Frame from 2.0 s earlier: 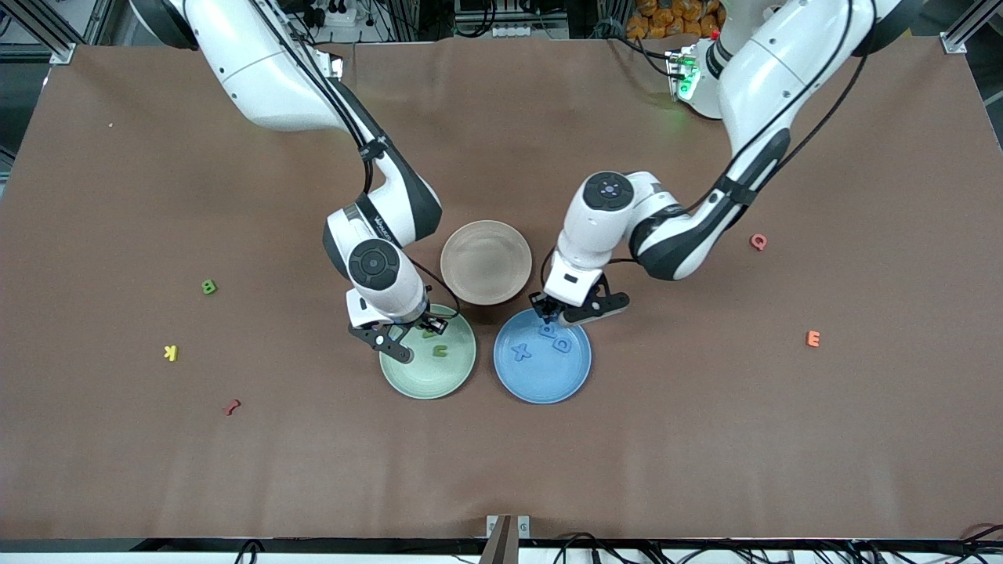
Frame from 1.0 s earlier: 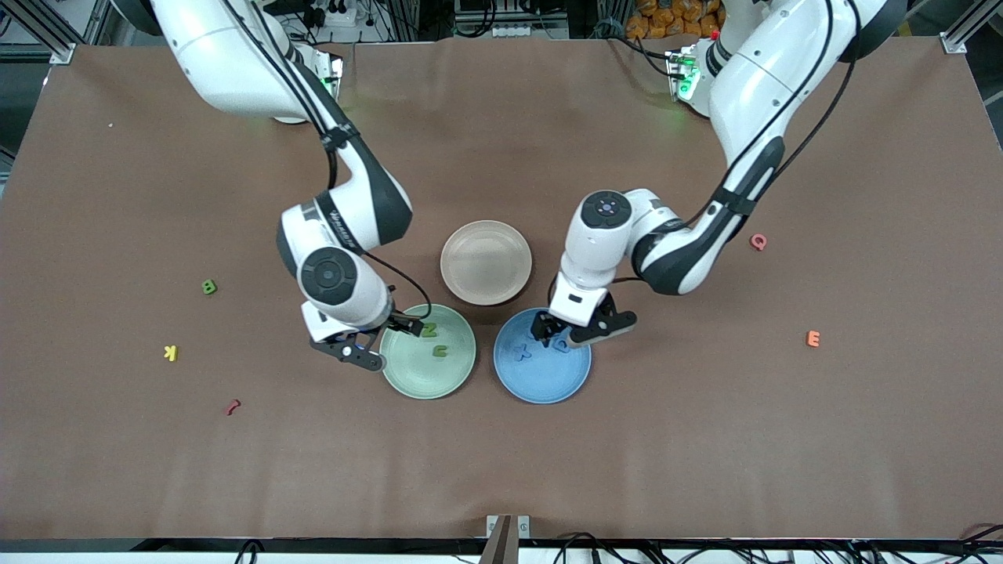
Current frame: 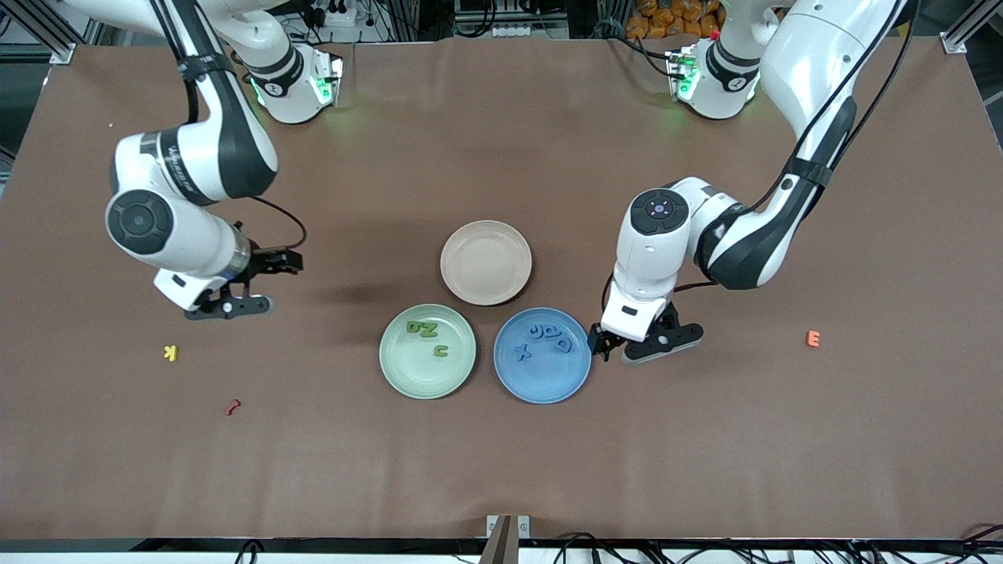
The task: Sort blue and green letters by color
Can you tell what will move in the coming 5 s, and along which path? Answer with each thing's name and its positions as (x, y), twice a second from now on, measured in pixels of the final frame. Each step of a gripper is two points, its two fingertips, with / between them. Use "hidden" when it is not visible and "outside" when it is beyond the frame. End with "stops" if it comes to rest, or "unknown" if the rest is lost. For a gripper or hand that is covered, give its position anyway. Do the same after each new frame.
green letter B: hidden (208, 287) (208, 287) (208, 287) (208, 287) (209, 287) (211, 287) (213, 289) (225, 294) (250, 299) (282, 301)
robot's left gripper: (605, 357)/(649, 343) (594, 354)/(638, 340) (598, 356)/(642, 343) (614, 356)/(660, 345) (625, 347)/(672, 341) (702, 318)/(754, 325) (734, 279)/(787, 289) (776, 235)/(834, 246) (832, 205)/(899, 212) (847, 201)/(919, 208) (853, 202)/(921, 208)
robot's right gripper: (245, 275)/(294, 269) (198, 274)/(243, 261) (168, 284)/(209, 267) (179, 291)/(217, 274) (184, 295)/(219, 278) (194, 293)/(222, 279) (203, 290)/(217, 283) (204, 290)/(215, 284) (218, 296)/(230, 291) (248, 302)/(260, 298) (277, 304)/(290, 301)

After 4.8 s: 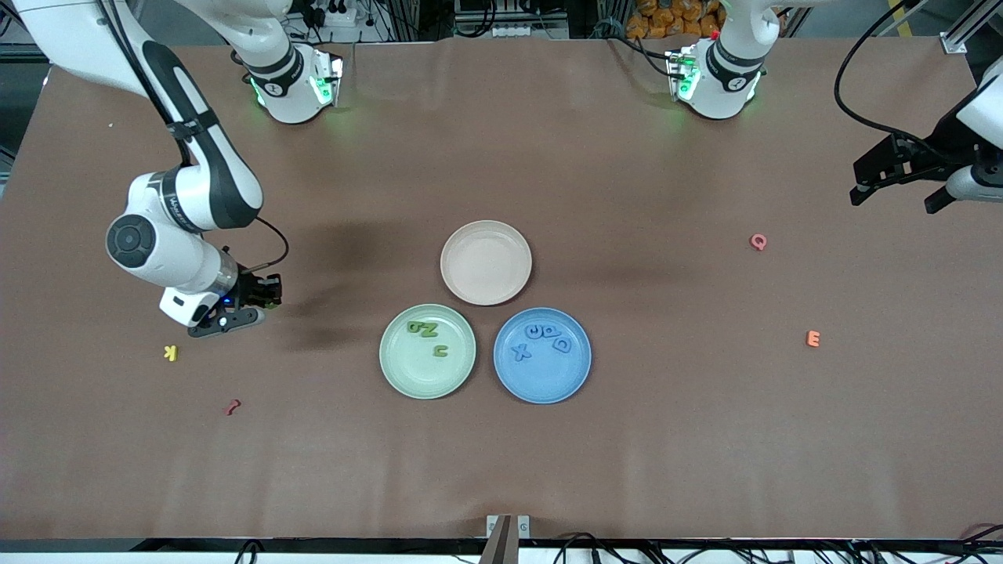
green letter B: (266, 302) (306, 299) (359, 299) (405, 310) (438, 320) (440, 329) stops
robot's right gripper: (265, 303)/(277, 300) (302, 301)/(315, 300) (353, 302)/(366, 303) (399, 310)/(411, 312) (436, 315)/(447, 318) (439, 320)/(456, 324) (426, 319)/(466, 329) (414, 324)/(456, 336) (371, 309)/(419, 318) (289, 279)/(346, 284) (211, 246)/(274, 244)

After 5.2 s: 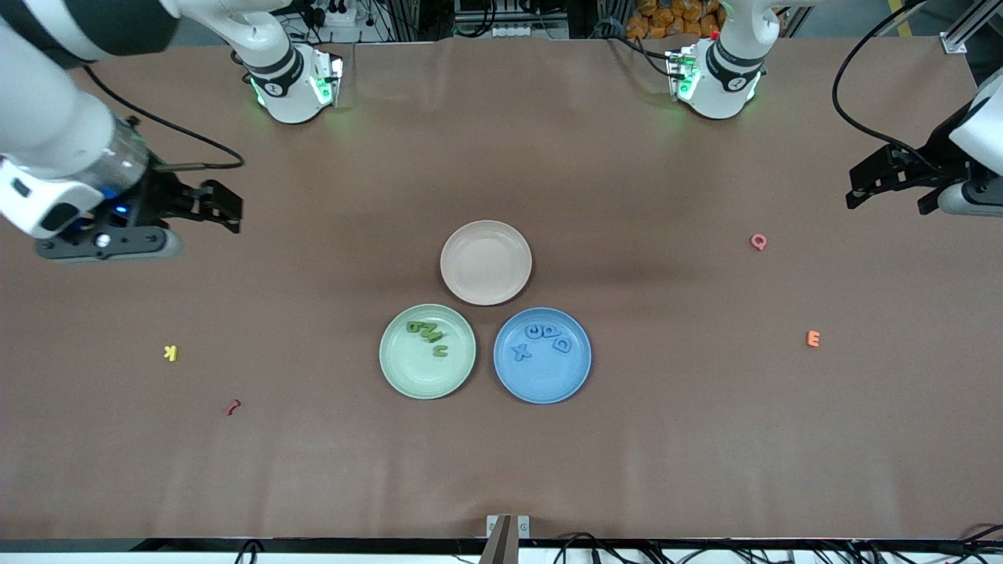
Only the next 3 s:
robot's right gripper: (171, 232)/(236, 227) (100, 233)/(167, 227) (71, 237)/(136, 231) (82, 234)/(146, 228) (92, 233)/(156, 226) (84, 231)/(147, 226) (80, 227)/(142, 223)

